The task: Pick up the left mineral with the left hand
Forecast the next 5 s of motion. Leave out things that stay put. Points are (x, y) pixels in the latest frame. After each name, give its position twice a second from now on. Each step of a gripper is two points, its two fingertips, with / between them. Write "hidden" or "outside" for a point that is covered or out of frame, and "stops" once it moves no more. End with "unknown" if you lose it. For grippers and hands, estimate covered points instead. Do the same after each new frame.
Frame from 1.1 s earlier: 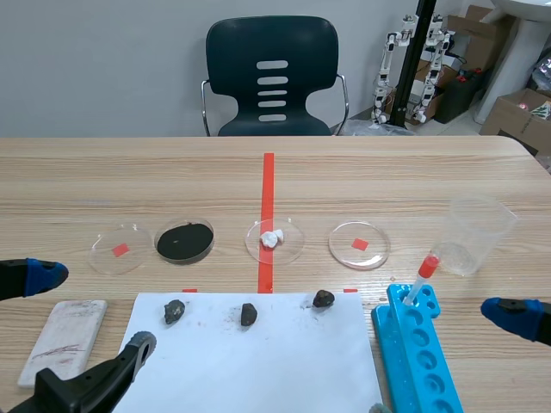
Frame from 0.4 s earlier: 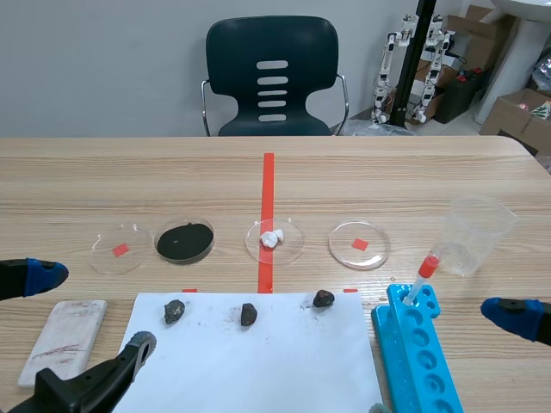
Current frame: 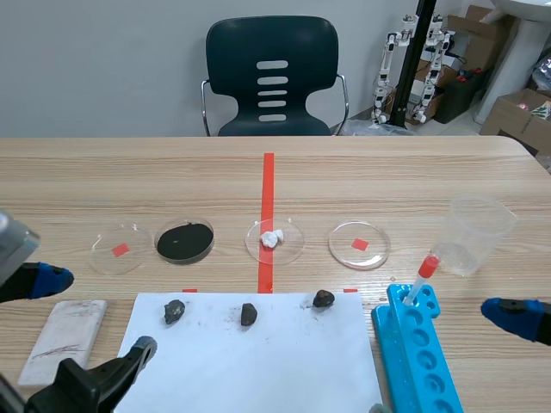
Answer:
dark gray mineral: (174, 311) hidden (174, 311) (174, 311) (174, 311) (170, 311) hidden hidden hidden (144, 249) (142, 281)
robot's left gripper: (70, 286)/(144, 340) (112, 275)/(189, 303) (134, 292)/(206, 299) (140, 298)/(209, 300) (131, 310)/(200, 312) (142, 310)/(186, 311) (157, 310)/(169, 310) (155, 303)/(167, 304) (136, 221)/(149, 223) (144, 239)/(158, 247) (142, 268)/(156, 278)

